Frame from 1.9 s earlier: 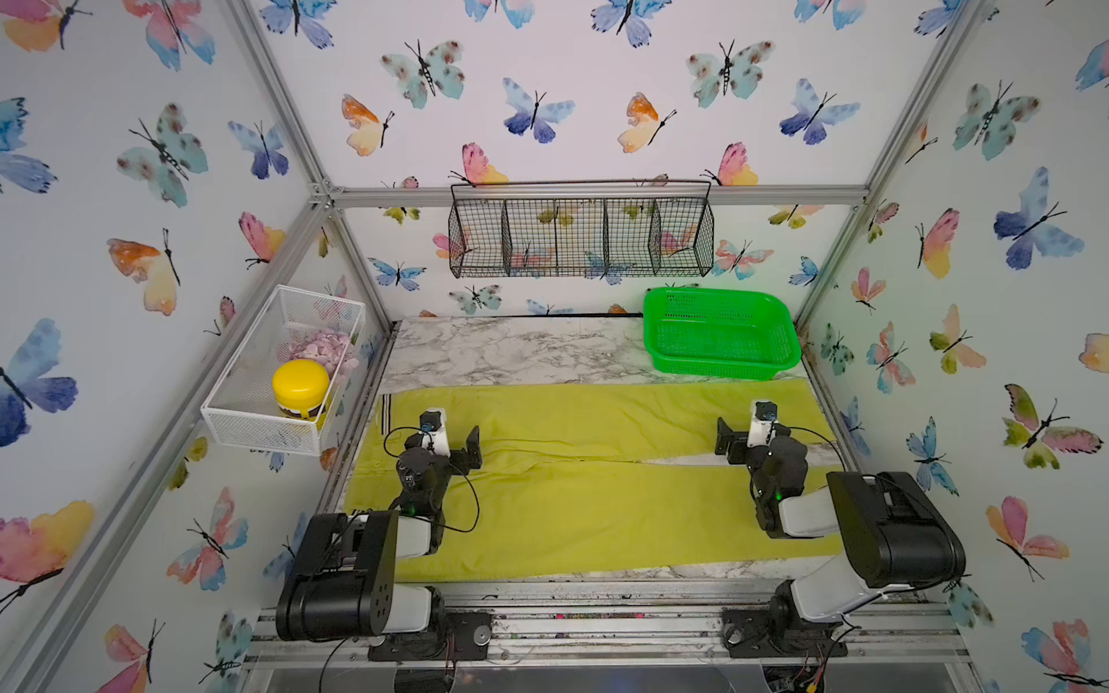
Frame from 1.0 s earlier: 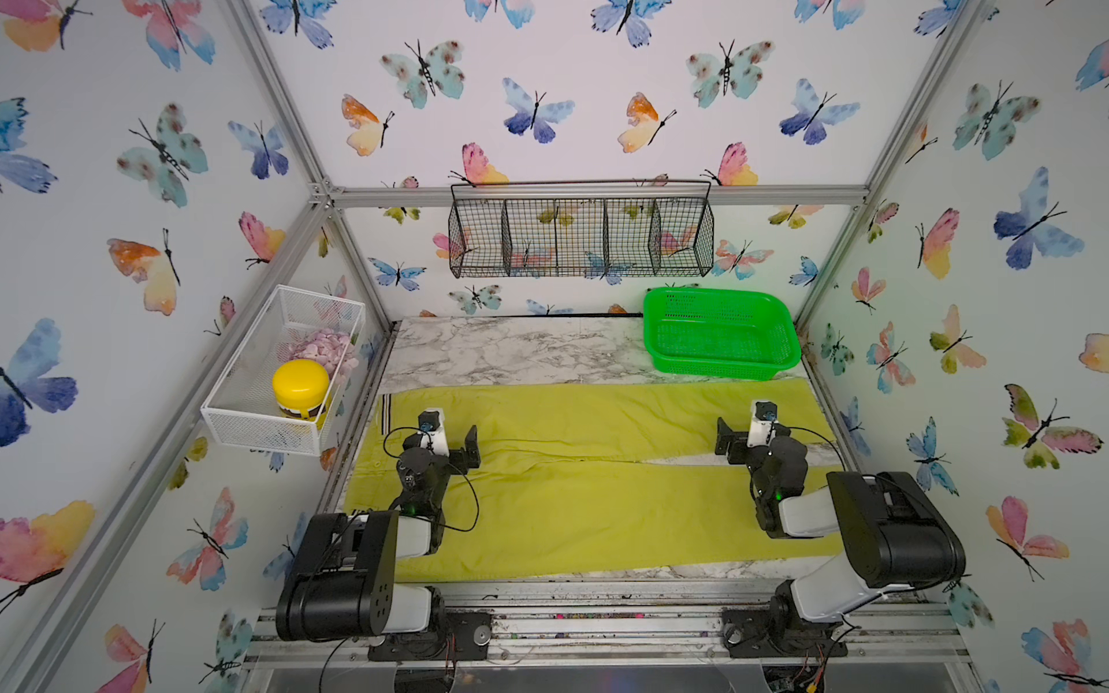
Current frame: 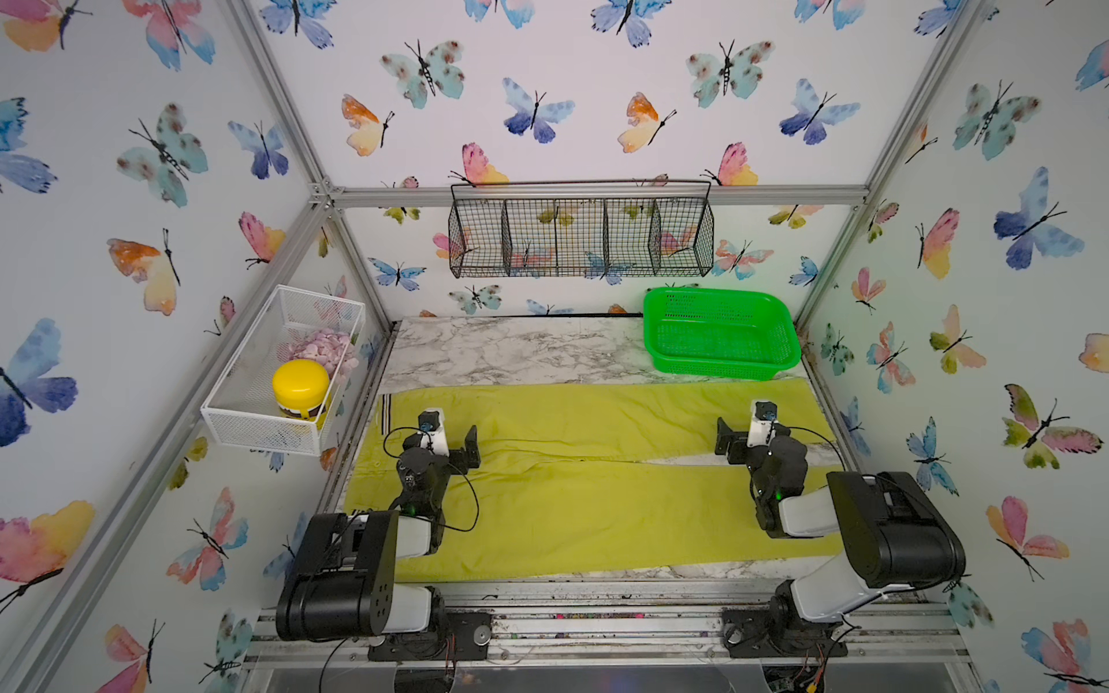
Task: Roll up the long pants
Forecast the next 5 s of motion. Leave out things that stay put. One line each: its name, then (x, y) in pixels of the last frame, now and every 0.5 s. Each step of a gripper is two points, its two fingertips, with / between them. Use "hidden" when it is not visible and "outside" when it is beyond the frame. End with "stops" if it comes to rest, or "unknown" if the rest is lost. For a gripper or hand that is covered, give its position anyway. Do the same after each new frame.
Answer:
left gripper: (425, 430)/(475, 424) (390, 398)/(442, 383) (464, 421)/(482, 412) (452, 475)/(468, 450) (421, 534)/(441, 521) (414, 555)/(434, 544) (409, 569)/(430, 557) (406, 577)/(423, 570) (409, 564)/(420, 560) (408, 553)/(418, 551) (407, 549)/(418, 548)
right gripper: (719, 418)/(771, 421) (749, 393)/(799, 402) (768, 414)/(802, 419) (768, 445)/(799, 452) (759, 456)/(790, 463) (753, 461)/(785, 468) (750, 462)/(781, 469) (762, 473)/(792, 481) (815, 505)/(846, 538) (819, 514)/(848, 555) (818, 518)/(838, 543)

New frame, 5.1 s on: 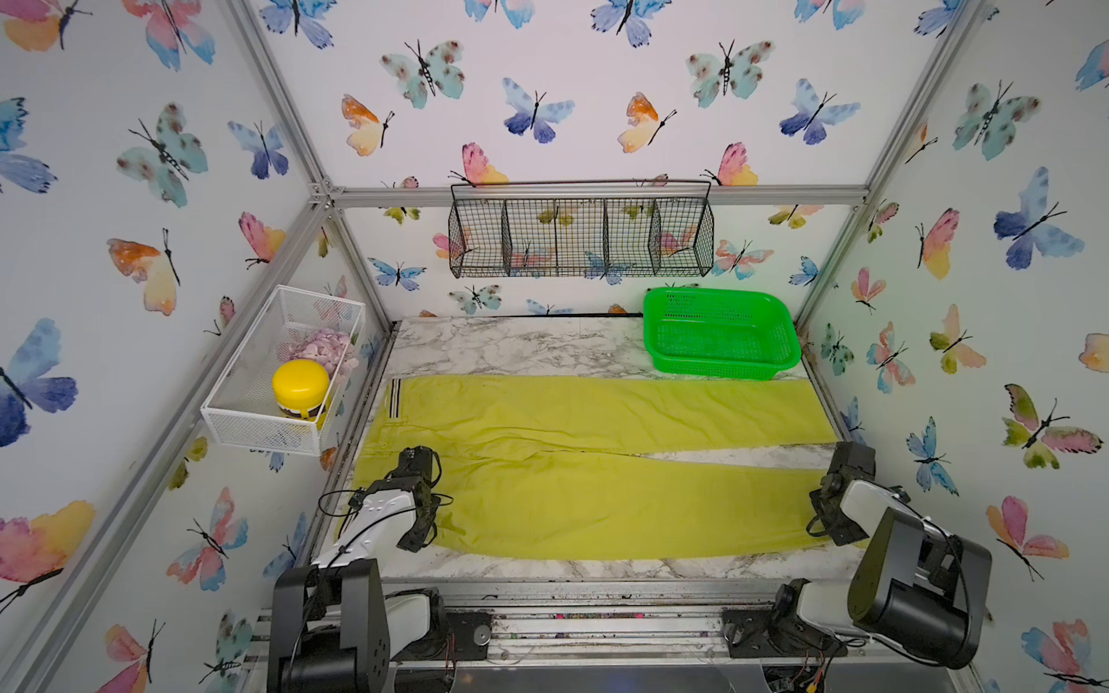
yellow-green long pants: (589, 468) (592, 443) (600, 433) (593, 448) (589, 450) (588, 450) (584, 444) (576, 445) (549, 457) (541, 464) (541, 461)
left gripper: (407, 549)/(418, 547) (402, 512)/(412, 511) (392, 492)/(402, 490) (379, 510)/(389, 508) (378, 511)/(388, 509) (379, 509)/(390, 508) (378, 506)/(389, 504) (364, 494)/(374, 492) (348, 485)/(358, 483) (373, 482)/(383, 480) (386, 459)/(396, 457)
right gripper: (818, 518)/(837, 541) (826, 477)/(841, 498) (840, 444)/(849, 456) (829, 458)/(841, 477) (811, 496)/(831, 530) (811, 491)/(832, 524) (821, 461)/(833, 479) (825, 446)/(834, 458) (826, 441)/(835, 451) (831, 429)/(840, 439) (830, 413)/(839, 425)

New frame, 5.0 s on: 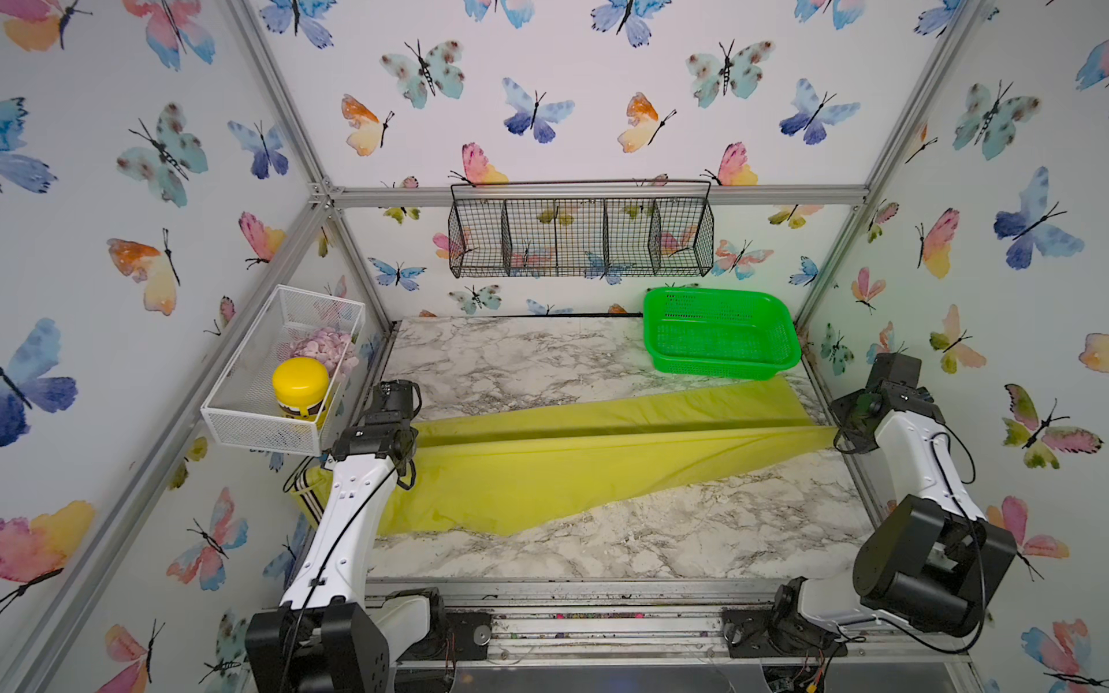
yellow-green long pants: (541, 461) (554, 454) (563, 446) (571, 441) (576, 438) stops
left gripper: (386, 457)/(397, 456) (404, 435)/(414, 433) (411, 419)/(422, 417) (415, 409)/(427, 407) (414, 410)/(427, 406) (416, 412)/(432, 406) (432, 421)/(453, 410) (449, 430)/(475, 414) (456, 426)/(482, 409) (467, 423)/(495, 406) (471, 428)/(499, 409)
right gripper: (830, 412)/(839, 424) (818, 405)/(827, 418) (806, 391)/(815, 402) (798, 380)/(807, 391) (795, 372)/(806, 387) (792, 368)/(806, 386) (784, 382)/(808, 404) (776, 395)/(809, 421) (775, 397)/(809, 421) (775, 403)/(812, 428) (778, 408)/(810, 431)

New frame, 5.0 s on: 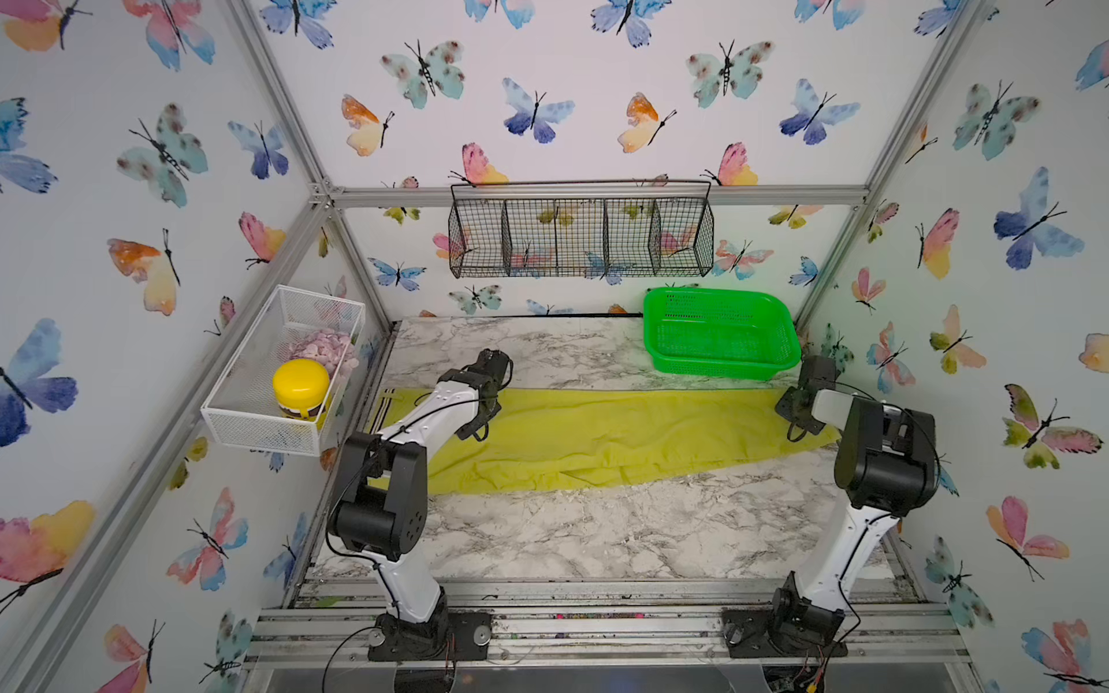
yellow-green long pants: (580, 438) (580, 435) (626, 419) (645, 411) (581, 427) (550, 433) stops
left gripper: (471, 428)/(499, 409) (527, 430)/(561, 409) (567, 452)/(601, 437) (598, 442)/(632, 428) (499, 351)/(524, 343) (427, 339)/(455, 349) (409, 363)/(438, 377) (438, 403)/(466, 404) (501, 409)/(534, 392) (543, 426)/(578, 408) (549, 428)/(585, 412)
right gripper: (778, 409)/(809, 431) (795, 385)/(807, 392) (825, 336)/(837, 334) (830, 305)/(840, 303) (658, 326)/(663, 339) (542, 351)/(546, 365) (474, 387)/(486, 402) (517, 381)/(531, 411) (583, 394)/(595, 421) (622, 410)/(629, 435) (653, 442)/(656, 471)

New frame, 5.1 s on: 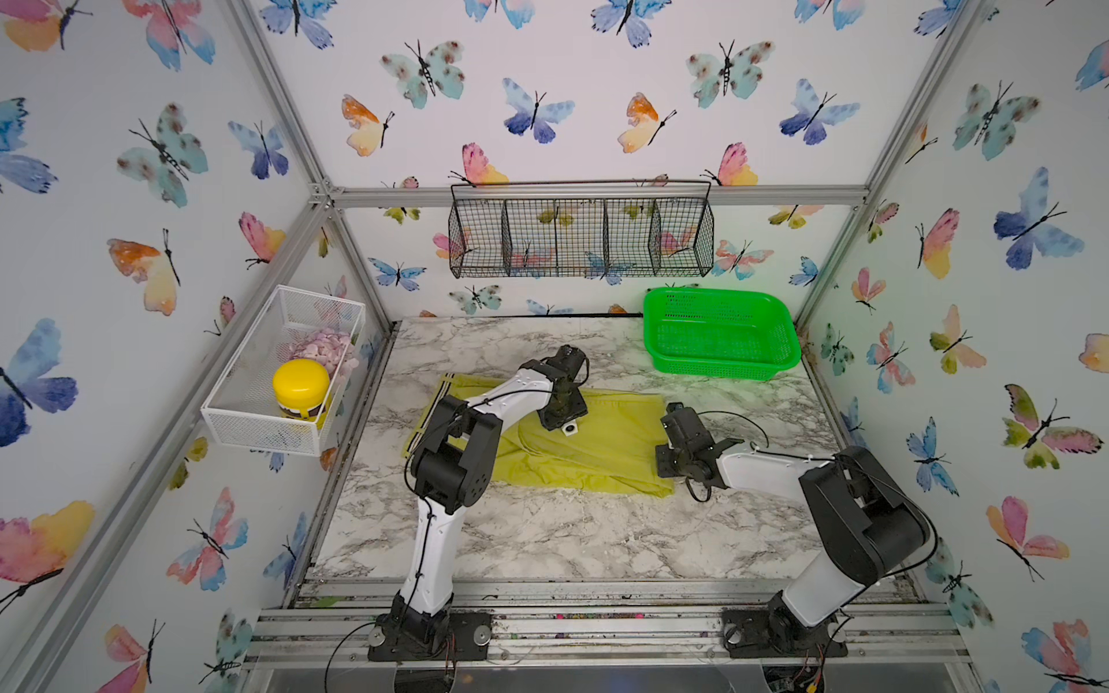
yellow-green long pants: (542, 435) (563, 430) (564, 431) (565, 435) (570, 447) (570, 447) (572, 449) stops
left gripper: (549, 428)/(586, 412) (580, 421)/(617, 409) (558, 438)/(595, 431) (521, 445)/(558, 435) (457, 461)/(494, 437) (475, 418)/(509, 399) (481, 429)/(516, 409) (504, 401)/(538, 385) (547, 385)/(571, 372) (548, 376)/(567, 361) (521, 361)/(541, 343)
right gripper: (657, 447)/(660, 476) (655, 430)/(659, 459) (635, 406)/(638, 433) (645, 426)/(648, 454) (648, 443)/(650, 475) (622, 421)/(627, 450) (630, 432)/(634, 461) (622, 452)/(625, 483) (592, 450)/(597, 482) (574, 424)/(584, 453) (561, 388)/(575, 415)

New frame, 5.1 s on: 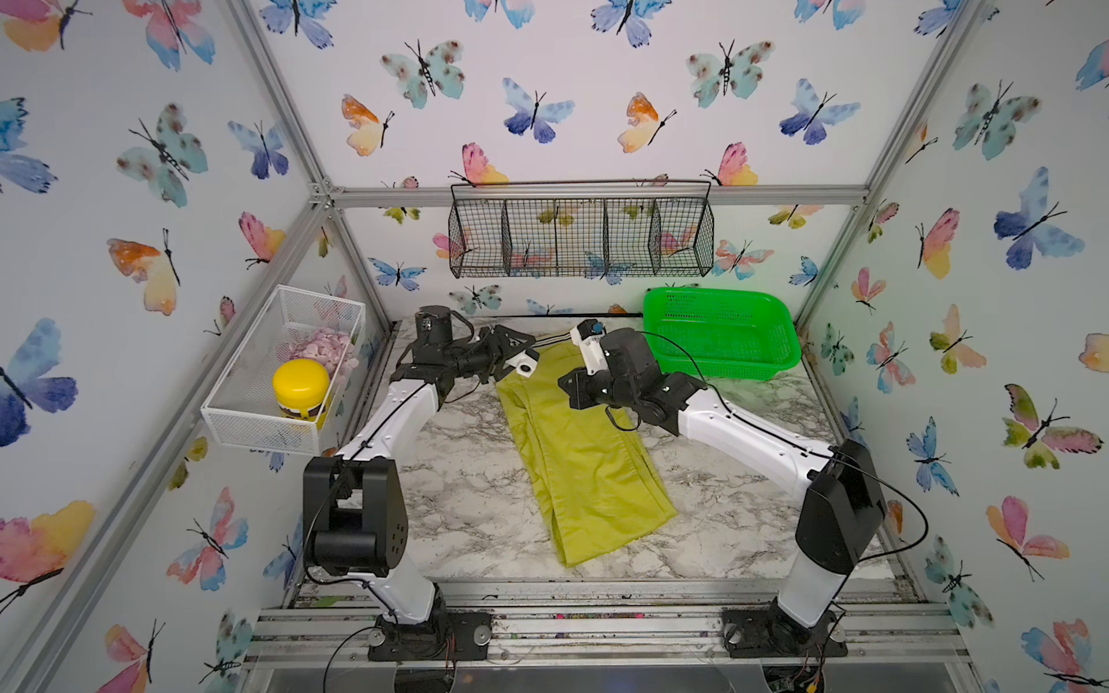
left gripper: (516, 359)/(535, 340) (514, 356)/(534, 336) (513, 355)/(535, 333) (515, 353)/(537, 329) (533, 370)/(544, 348) (533, 380)/(543, 360) (529, 392)/(542, 371) (525, 388)/(539, 371) (508, 357)/(523, 340) (509, 367)/(527, 349) (508, 379)/(530, 360)
right gripper: (558, 381)/(574, 407) (536, 380)/(556, 401) (521, 377)/(543, 395) (515, 372)/(537, 390) (514, 354)/(536, 371) (545, 379)/(564, 397) (582, 414)/(598, 431) (600, 435)/(612, 456) (620, 449)/(629, 473) (629, 451)/(636, 479) (634, 459)/(641, 489)

